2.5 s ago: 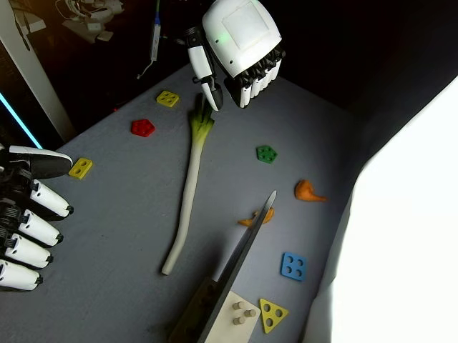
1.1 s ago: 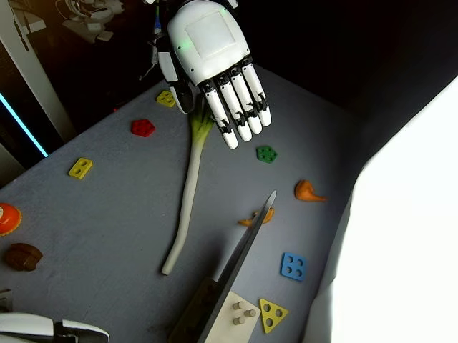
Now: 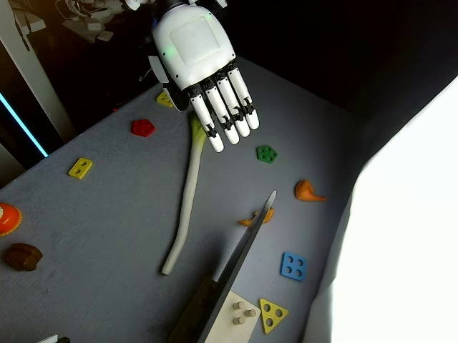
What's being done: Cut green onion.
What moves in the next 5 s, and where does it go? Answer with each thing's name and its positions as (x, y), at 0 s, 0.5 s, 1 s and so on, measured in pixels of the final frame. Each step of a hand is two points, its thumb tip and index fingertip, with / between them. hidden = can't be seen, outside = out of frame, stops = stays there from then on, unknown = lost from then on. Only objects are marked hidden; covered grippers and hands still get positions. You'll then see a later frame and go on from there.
large kitchen knife: (223, 290) (223, 290) (223, 290) (223, 290) (223, 290) (221, 291) (217, 292) (213, 290) (220, 288) (211, 277) (171, 253)
right robot hand: (182, 110)/(219, 151) (182, 109)/(229, 140) (173, 112)/(222, 136) (156, 118)/(206, 137) (143, 124)/(191, 141) (137, 127)/(185, 145) (138, 130)/(186, 146) (143, 133)/(190, 146) (148, 136)/(195, 147) (149, 139)/(196, 149) (153, 139)/(197, 149)

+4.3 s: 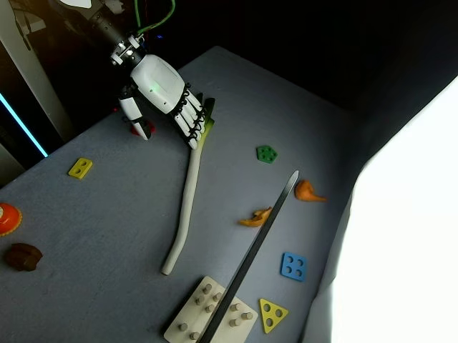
large kitchen knife: (232, 287) (179, 262) (158, 239) (145, 218) (158, 212) (162, 213) (163, 212) (164, 213) (163, 217) stops
left robot hand: outside (122, 333)/(172, 342) (99, 285)/(145, 325) (83, 244)/(126, 308) (96, 238)/(142, 300) (105, 235)/(150, 293) (112, 232)/(155, 286) (117, 232)/(159, 284) (117, 236)/(161, 287) (116, 236)/(157, 286) (115, 238)/(154, 286)
right robot hand: (147, 139)/(195, 149) (152, 139)/(197, 149) (154, 140)/(197, 148) (153, 140)/(197, 147) (148, 139)/(196, 148) (145, 138)/(195, 148) (138, 136)/(187, 149) (135, 135)/(181, 149) (140, 136)/(189, 149) (140, 135)/(188, 146) (136, 139)/(185, 146)

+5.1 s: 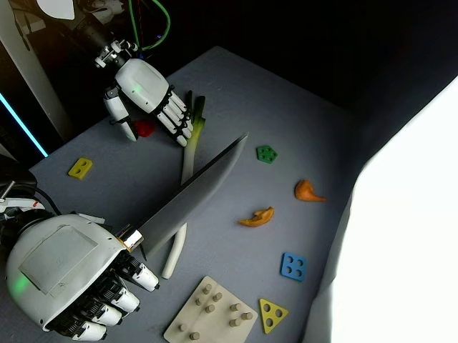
large kitchen knife: (162, 219) (161, 219) (144, 226) (135, 233) (136, 238) (146, 254) (172, 286) (192, 288) (209, 291) stops
left robot hand: (115, 238)/(154, 287) (115, 238)/(154, 287) (93, 248)/(131, 296) (69, 260)/(108, 310) (41, 275)/(88, 331) (25, 284)/(75, 342) outside outside outside outside outside
right robot hand: (135, 140)/(185, 146) (136, 141)/(184, 144) (135, 140)/(183, 144) (134, 139)/(182, 144) (134, 139)/(182, 144) (134, 140)/(183, 145) (135, 140)/(185, 145) (138, 141)/(189, 148) (142, 142)/(196, 155) (142, 145)/(193, 166) (150, 145)/(200, 170)

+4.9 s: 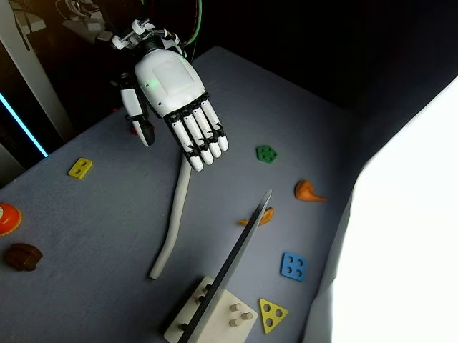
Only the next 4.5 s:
large kitchen knife: (213, 291) (207, 289) (200, 290) (204, 293) (212, 294) (219, 295) stops
left robot hand: outside outside outside outside outside outside outside outside (108, 313)/(97, 342) (87, 269)/(81, 322)
right robot hand: (149, 146)/(200, 170) (152, 144)/(202, 172) (155, 144)/(205, 171) (156, 143)/(206, 171) (154, 143)/(204, 171) (152, 143)/(202, 171) (153, 143)/(203, 171) (144, 142)/(193, 171) (131, 141)/(181, 172) (124, 142)/(167, 158)

